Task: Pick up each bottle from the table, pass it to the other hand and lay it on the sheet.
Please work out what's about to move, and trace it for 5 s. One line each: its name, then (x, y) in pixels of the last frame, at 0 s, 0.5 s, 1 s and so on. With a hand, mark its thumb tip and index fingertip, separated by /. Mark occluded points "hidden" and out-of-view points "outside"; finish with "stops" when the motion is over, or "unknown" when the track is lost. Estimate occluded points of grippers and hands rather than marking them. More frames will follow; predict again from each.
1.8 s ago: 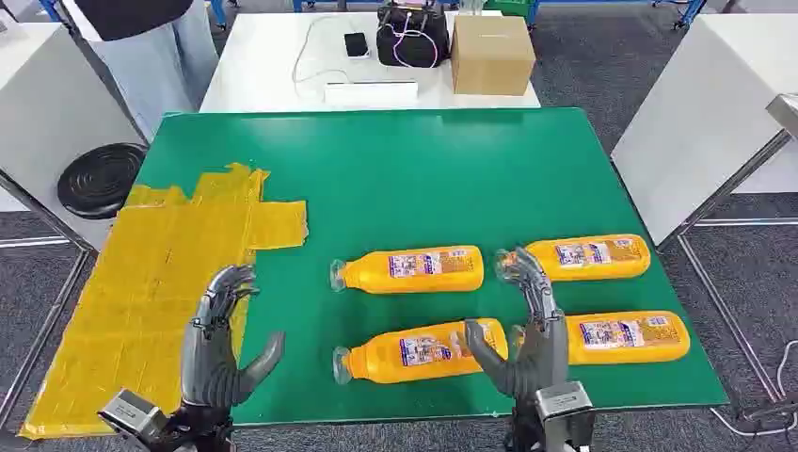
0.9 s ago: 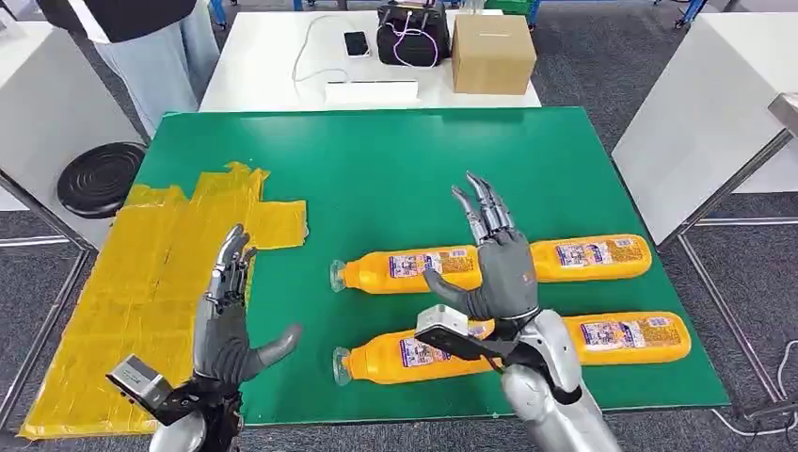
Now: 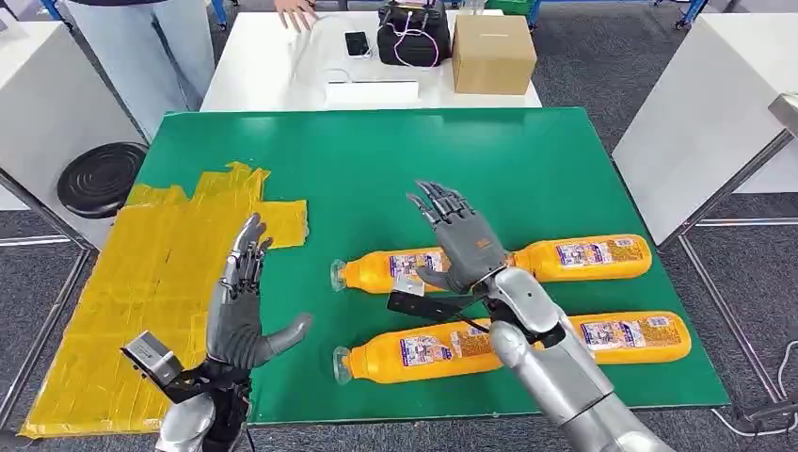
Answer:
orange detergent bottle: (409, 270) (409, 270) (409, 270) (409, 270) (409, 269) (409, 267) (398, 239) (415, 215) (405, 227) (367, 248) (347, 254)
left robot hand: (308, 317)/(257, 215) (314, 302)/(267, 204) (323, 298)/(278, 200) (325, 297)/(280, 200) (327, 296)/(282, 201) (327, 294)/(282, 201) (328, 303)/(284, 210) (328, 319)/(283, 225) (330, 320)/(287, 225) (340, 309)/(300, 222) (353, 305)/(314, 232)
right robot hand: (419, 270)/(408, 196) (421, 272)/(408, 209) (426, 282)/(407, 222) (431, 287)/(414, 233) (434, 291)/(421, 243) (436, 290)/(425, 246) (426, 270)/(426, 223) (428, 261)/(448, 212) (406, 283)/(436, 232) (370, 307)/(399, 249) (356, 315)/(380, 251)
human hand on the left: outside outside outside outside outside outside (212, 12)/(203, 22) (201, 66)/(192, 77) outside outside (187, 110)/(178, 120)
human hand on the right: (283, 26)/(297, 32) (304, 29)/(317, 36) outside outside outside outside outside outside outside outside outside

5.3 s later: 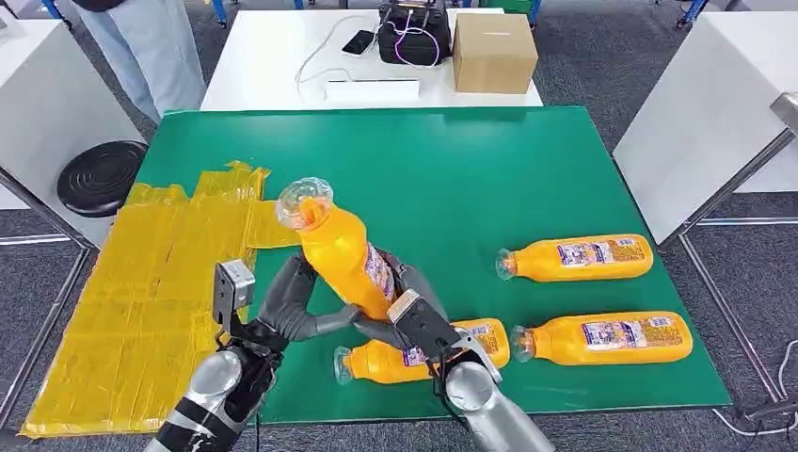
orange detergent bottle: (343, 255) (318, 275) (310, 297) (310, 298) (314, 296) (293, 275) (250, 249) (222, 238) (210, 236) (214, 245) (207, 263)
white printed leaflet: hidden hidden hidden (100, 9) hidden hidden (242, 77) (249, 76) (258, 75) stops
left robot hand: (358, 308)/(318, 237) (350, 325)/(327, 232) (339, 331)/(330, 235) (333, 324)/(331, 247) (338, 320)/(327, 253) (322, 293)/(298, 233) (283, 271)/(263, 210) (256, 264)/(255, 207) (245, 261)/(257, 214) (247, 267)/(261, 221) (241, 280)/(244, 234)
right robot hand: (355, 318)/(377, 251) (341, 340)/(353, 267) (330, 354)/(342, 286) (330, 357)/(342, 289) (332, 355)/(347, 286) (349, 345)/(376, 256) (367, 340)/(407, 238) (375, 336)/(421, 230) (380, 330)/(429, 220) (377, 330)/(424, 218) (370, 325)/(414, 215)
human hand on the left: outside outside outside outside outside outside (209, 6)/(222, 22) (218, 29)/(228, 44) (222, 58)/(227, 72) (182, 54)/(177, 67) (57, 47)/(55, 59)

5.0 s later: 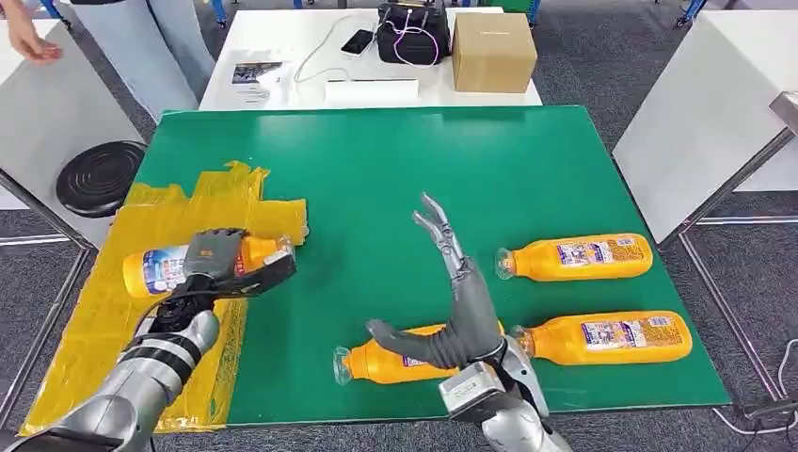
orange detergent bottle: (207, 263) (208, 261) (208, 261) (214, 260) (218, 260) (228, 204) (244, 111) (259, 92) stops
orange detergent bottle: (424, 352) (424, 352) (424, 352) (424, 352) (424, 352) (424, 352) (424, 352) (424, 352) (424, 352) (423, 351) (430, 326)
black tablet: hidden hidden hidden hidden hidden hidden hidden (142, 10) (211, 54) (233, 76) (233, 76)
left robot hand: (241, 280)/(244, 234) (242, 278)/(239, 223) (243, 277)/(237, 221) (264, 270)/(242, 202) (276, 276)/(243, 189) (283, 291)/(247, 196) (294, 307)/(257, 207) (303, 311)/(266, 209) (312, 308)/(277, 206) (315, 310)/(282, 207) (314, 316)/(283, 214)
right robot hand: (370, 325)/(414, 215) (360, 321)/(396, 214) (356, 320)/(390, 213) (365, 323)/(399, 221) (391, 334)/(407, 242) (433, 356)/(428, 273) (483, 383)/(463, 307) (496, 392)/(473, 318) (459, 385)/(433, 317) (446, 381)/(419, 317) (448, 355)/(426, 303)
human hand on the left: (57, 47)/(55, 59) (118, 72)/(119, 85) (66, 92)/(68, 104) (38, 97)/(38, 109) (120, 161)/(116, 192) (201, 171)/(202, 205) (246, 123)/(259, 140) (251, 135)/(257, 148) (27, 179)/(27, 194) (35, 91)/(41, 102) (52, 157)/(54, 172)
human hand on the right: outside outside outside outside outside outside outside outside (207, 12)/(232, 11) (231, 16)/(242, 24) outside

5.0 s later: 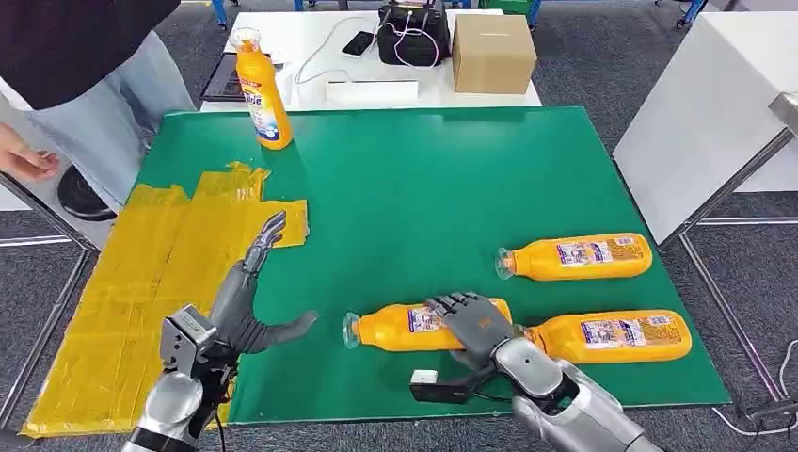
orange detergent bottle: (430, 326) (424, 325) (420, 292) (416, 259) (359, 276) (333, 287) (334, 288) (334, 288) (326, 284) (284, 255) (231, 222)
left robot hand: (314, 316)/(283, 214) (315, 321)/(282, 220) (319, 321)/(289, 220) (322, 321)/(295, 220) (340, 314)/(325, 213) (350, 313)/(341, 215) (353, 313)/(349, 237) (354, 312)/(351, 251) (348, 307)/(341, 246) (311, 279)/(300, 218) (264, 250)/(278, 197)
right robot hand: (448, 355)/(426, 303) (443, 353)/(421, 302) (428, 331)/(431, 277) (413, 308)/(441, 252) (363, 328)/(385, 266) (343, 341)/(358, 276) (343, 341)/(359, 277) (342, 341)/(360, 277) (343, 341)/(367, 270) (359, 330)/(401, 236) (382, 306)/(441, 210)
human hand on the left: (52, 157)/(54, 172) (34, 171)/(35, 185) (43, 176)/(42, 189) (53, 181)/(49, 193) (55, 185)/(50, 196) (56, 188)/(51, 199) (59, 191)/(54, 202) (72, 194)/(68, 207) (94, 190)/(91, 205) (123, 157)/(116, 176) (151, 154)/(141, 173)
human hand on the right: outside outside outside outside outside outside outside outside (126, 59)/(141, 67) (131, 82)/(151, 87) (160, 117)/(168, 124)

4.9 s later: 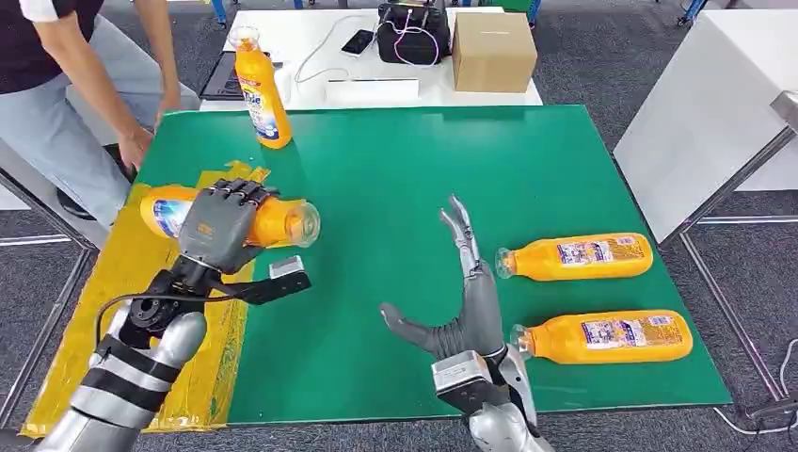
orange detergent bottle: (227, 217) (246, 238) (228, 251) (231, 240) stops
left robot hand: (259, 247)/(273, 191) (282, 261)/(295, 220) (264, 265)/(273, 221) (264, 258)/(258, 206) (275, 254)/(265, 184) (275, 258)/(233, 175) (272, 264)/(191, 169) (295, 292)/(231, 188) (325, 315)/(288, 208) (338, 315)/(306, 211) (342, 311)/(311, 208)
right robot hand: (383, 307)/(441, 212) (380, 300)/(441, 201) (377, 297)/(435, 197) (374, 297)/(433, 197) (375, 297)/(433, 198) (388, 301)/(437, 207) (405, 306)/(442, 217) (470, 279)/(492, 202) (536, 245)/(553, 175) (562, 242)/(574, 180) (574, 254)/(579, 200)
human hand on the left: (152, 152)/(141, 172) (147, 160)/(140, 174) (150, 152)/(142, 166) (152, 152)/(145, 167) (150, 158)/(143, 171) (150, 150)/(143, 165) (151, 140)/(144, 156) (158, 134)/(151, 150) (161, 134)/(154, 149) (160, 136)/(153, 151) outside

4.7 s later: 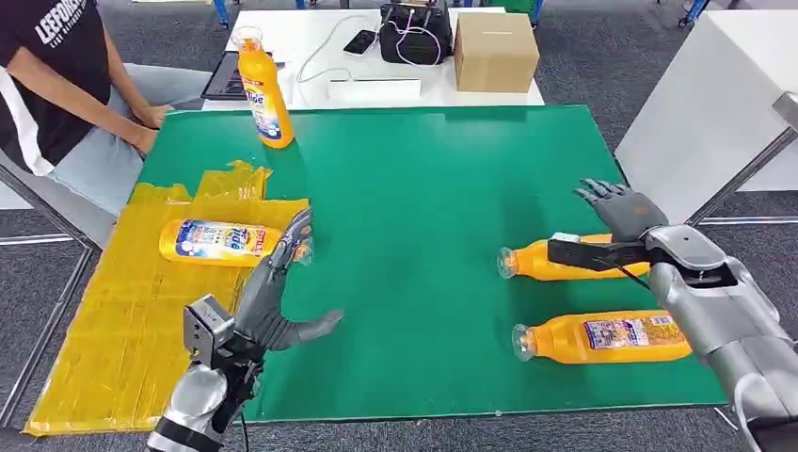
orange detergent bottle: (233, 243) (233, 243) (233, 243) (233, 243) (233, 243) (233, 243) (233, 243) (233, 243) (225, 243) (219, 194) (213, 114)
orange detergent bottle: (577, 257) (577, 258) (576, 258) (570, 255) (542, 235) (514, 216) (474, 232) (420, 271) (394, 273) (374, 273) (356, 273)
left robot hand: (340, 313)/(309, 210) (343, 309)/(312, 206) (345, 304)/(315, 203) (347, 301)/(318, 200) (351, 304)/(322, 203) (354, 307)/(327, 206) (363, 315)/(339, 213) (372, 316)/(347, 214) (374, 316)/(351, 217) (376, 316)/(355, 217) (377, 316)/(360, 215)
right robot hand: (567, 247)/(575, 190) (579, 259)/(582, 206) (590, 271)/(590, 223) (594, 278)/(591, 233) (566, 266)/(568, 220) (539, 253)/(545, 207) (479, 282)/(501, 235) (405, 328)/(439, 287) (383, 332)/(418, 283) (371, 330)/(400, 275) (365, 325)/(384, 264)
human hand on the left: (160, 136)/(153, 151) outside outside outside outside outside outside outside (201, 210)/(188, 252) (206, 180)/(203, 216) (214, 130)/(227, 155)

